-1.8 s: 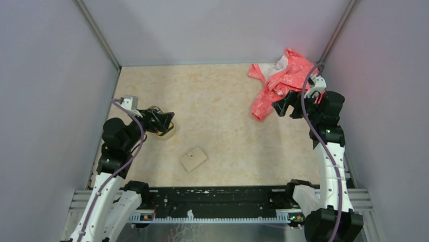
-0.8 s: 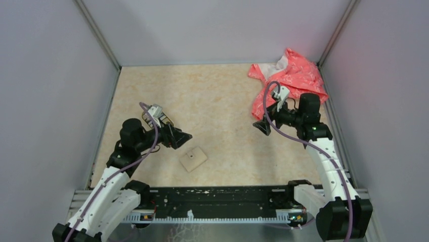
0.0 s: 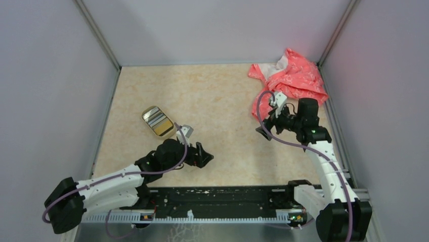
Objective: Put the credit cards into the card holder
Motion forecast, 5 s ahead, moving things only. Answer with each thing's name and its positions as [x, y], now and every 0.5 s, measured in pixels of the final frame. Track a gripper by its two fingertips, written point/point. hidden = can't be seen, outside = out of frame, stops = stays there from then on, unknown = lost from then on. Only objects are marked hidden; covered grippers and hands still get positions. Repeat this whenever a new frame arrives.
beige card holder with blue sleeves: hidden [193, 159] [193, 159] [193, 159] [193, 159] [193, 159] [206, 162] [212, 163] stops
robot's left gripper: [200, 150]/[213, 155] [198, 152]/[210, 155] [193, 150]/[206, 151] [187, 147]/[200, 149] [186, 150]/[193, 151] [182, 157]/[191, 158] [196, 163]/[200, 164] [203, 158]/[208, 159] [201, 155]/[205, 163] [215, 153]/[215, 162] [205, 160]/[204, 170]
robot's right gripper: [256, 128]/[268, 114] [256, 132]/[266, 116] [251, 137]/[259, 120] [250, 137]/[258, 120] [250, 137]/[258, 121] [250, 137]/[258, 121] [250, 137]/[257, 120] [244, 160]/[244, 141] [244, 165]/[242, 145] stops

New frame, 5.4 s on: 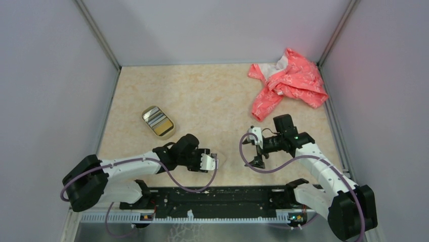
beige card holder with blue sleeves: [214, 162] [214, 158] [214, 154] [220, 156] [222, 162] [220, 161] stops
robot's left gripper: [206, 157]/[205, 166] [211, 154]/[209, 162] [213, 156]/[211, 162] [216, 160]/[216, 160] [220, 159]/[220, 159] [221, 146]/[221, 146] [218, 143]/[218, 143] [209, 146]/[209, 146] [203, 151]/[203, 151] [195, 149]/[199, 149] [193, 145]/[198, 147]
robot's right gripper: [244, 164]/[242, 144] [244, 165]/[242, 144] [244, 165]/[242, 144] [244, 165]/[242, 144] [239, 157]/[240, 140] [232, 158]/[234, 146] [230, 152]/[235, 144] [229, 152]/[231, 149] [224, 161]/[226, 158] [224, 159]/[227, 155] [228, 158]/[230, 149]

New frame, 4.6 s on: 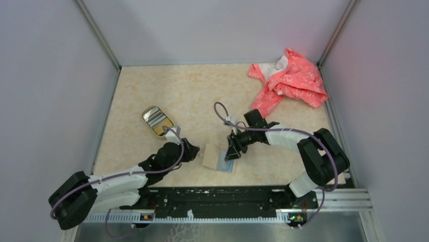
robot's left gripper: [194, 148]/[199, 148] [195, 147]/[199, 151] [220, 159]/[224, 162] [196, 157]/[203, 159] [213, 159]/[217, 168] [218, 164]/[221, 177] [220, 161]/[223, 171] [223, 162]/[224, 164] [213, 159]/[215, 159] [207, 160]/[210, 159] [202, 159]/[212, 160]
robot's right gripper: [225, 159]/[228, 154] [228, 157]/[230, 149] [226, 155]/[227, 153] [228, 152]/[230, 149] [230, 148]/[231, 142] [232, 146]/[233, 140] [232, 146]/[233, 140] [232, 146]/[233, 140] [230, 148]/[232, 145] [222, 145]/[223, 145] [212, 148]/[213, 147]

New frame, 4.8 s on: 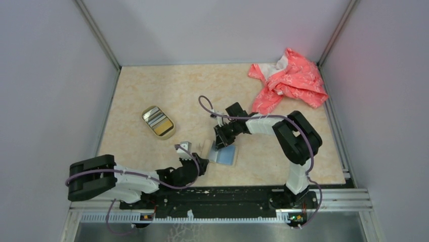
robot's left gripper: [205, 159]/[208, 159] [199, 152]/[208, 154] [207, 151]/[210, 151] [205, 148]/[209, 148] [208, 151]/[211, 151] [202, 152]/[206, 153] [210, 154]/[213, 154] [206, 146]/[213, 148] [181, 127]/[193, 132] [168, 123]/[169, 124] [179, 127]/[179, 127]
robot's right gripper: [215, 149]/[216, 149] [212, 148]/[213, 147] [212, 148]/[213, 147] [215, 145]/[215, 143] [230, 167]/[227, 160] [226, 164]/[223, 155] [231, 151]/[230, 143] [226, 153]/[225, 141] stops

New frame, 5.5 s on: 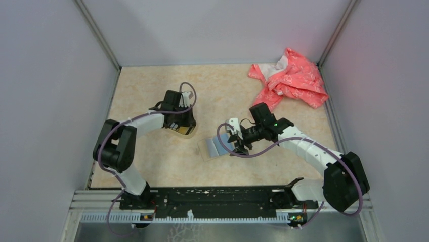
robot's left gripper: [195, 124]/[196, 124] [177, 116]/[191, 119] [175, 123]/[189, 130] [173, 120]/[185, 125] [175, 120]/[182, 123] [178, 122]/[183, 124] [185, 126]/[189, 128] [192, 126]/[194, 127] [196, 126]/[199, 127] stops

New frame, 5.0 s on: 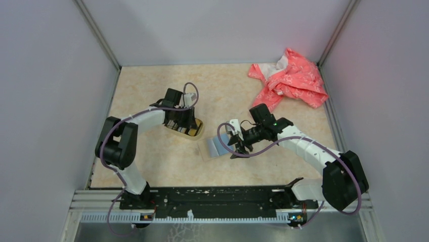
black credit card: hidden hidden hidden [189, 126] [188, 125] [186, 123] [183, 121] [193, 132] [204, 143] [211, 144] [212, 148]
robot's left gripper: [197, 128]/[197, 128] [193, 126]/[193, 126] [193, 126]/[194, 126] [193, 125]/[193, 125] [192, 125]/[193, 125] [190, 124]/[190, 124] [184, 119]/[184, 119] [193, 140]/[193, 140] [203, 144]/[203, 144] [210, 144]/[210, 144] [208, 139]/[211, 148]
robot's right gripper: [230, 157]/[228, 145] [230, 157]/[228, 145] [230, 157]/[228, 145] [230, 157]/[228, 145] [230, 157]/[228, 146] [231, 158]/[228, 146] [231, 158]/[228, 146] [228, 157]/[226, 145] [222, 156]/[220, 146] [217, 153]/[216, 149] [216, 153]/[216, 153]

